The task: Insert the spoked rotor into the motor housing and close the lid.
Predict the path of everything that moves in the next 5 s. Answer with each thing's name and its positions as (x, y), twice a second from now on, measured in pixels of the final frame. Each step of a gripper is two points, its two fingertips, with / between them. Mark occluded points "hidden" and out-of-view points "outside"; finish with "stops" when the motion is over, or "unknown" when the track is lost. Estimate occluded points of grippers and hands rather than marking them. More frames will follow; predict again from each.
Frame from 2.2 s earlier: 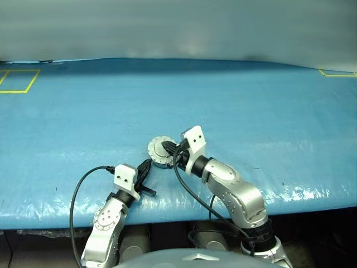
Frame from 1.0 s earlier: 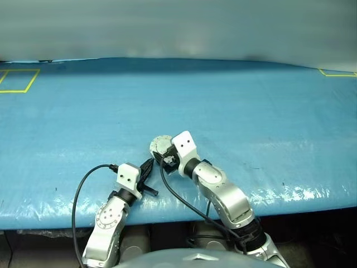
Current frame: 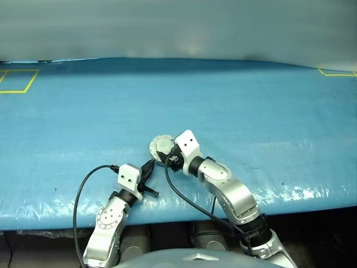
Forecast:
left gripper: (153, 159)/(155, 160) (154, 160)/(156, 161) (155, 161)/(157, 162) (156, 162)/(158, 163) (157, 162)/(158, 163) (157, 162)/(158, 164) (156, 162)/(158, 164) (128, 159)/(130, 160) (117, 147)/(119, 148) (136, 137)/(137, 139) (153, 142)/(153, 144)

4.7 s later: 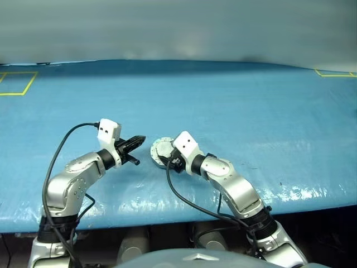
round silver motor lid: (165, 151) (165, 151) (165, 151) (166, 152) (169, 152) (168, 152) (168, 152) (167, 152) (165, 151) (163, 150) (168, 136)
round metal motor housing: (166, 155) (166, 155) (166, 155) (167, 155) (169, 156) (168, 155) (168, 155) (167, 155) (165, 154) (164, 153) (169, 138)
left gripper: (144, 136)/(146, 137) (158, 147)/(158, 149) (153, 141)/(154, 143) (158, 142)/(158, 144) (160, 143)/(160, 145) (159, 142)/(160, 144) (159, 142)/(160, 144) (158, 142)/(159, 144) (156, 142)/(157, 144) (155, 141)/(156, 142) (141, 123)/(141, 127)
right gripper: (158, 156)/(180, 144) (158, 156)/(180, 144) (158, 156)/(180, 144) (160, 156)/(181, 145) (167, 170)/(182, 152) (171, 159)/(187, 159) (171, 153)/(177, 160) (167, 154)/(170, 163) (166, 157)/(169, 164) (166, 159)/(168, 165) (170, 144)/(173, 150)

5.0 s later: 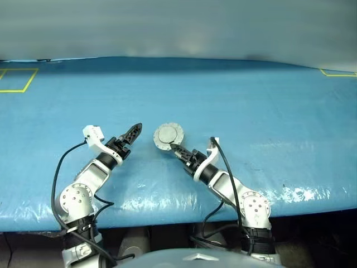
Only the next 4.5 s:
round silver motor lid: (168, 136) (171, 123) (161, 124) (152, 133) (155, 130) (153, 119) (149, 108) (145, 100) (135, 106) (138, 106)
round metal motor housing: (169, 138) (172, 125) (162, 127) (154, 136) (156, 133) (153, 122) (149, 111) (146, 103) (136, 109) (139, 109)
left gripper: (141, 123)/(141, 127) (142, 127)/(144, 142) (156, 131)/(158, 144) (155, 129)/(158, 146) (151, 125)/(153, 141) (149, 113)/(151, 128) (147, 103)/(148, 115) (144, 94)/(146, 106) (134, 100)/(134, 114) (106, 142)/(127, 142)
right gripper: (170, 144)/(173, 150) (173, 132)/(176, 138) (164, 134)/(167, 141) (156, 143)/(160, 150) (158, 140)/(161, 147) (163, 140)/(172, 142) (167, 146)/(183, 141) (172, 150)/(194, 140) (170, 150)/(191, 141) (173, 149)/(194, 141)

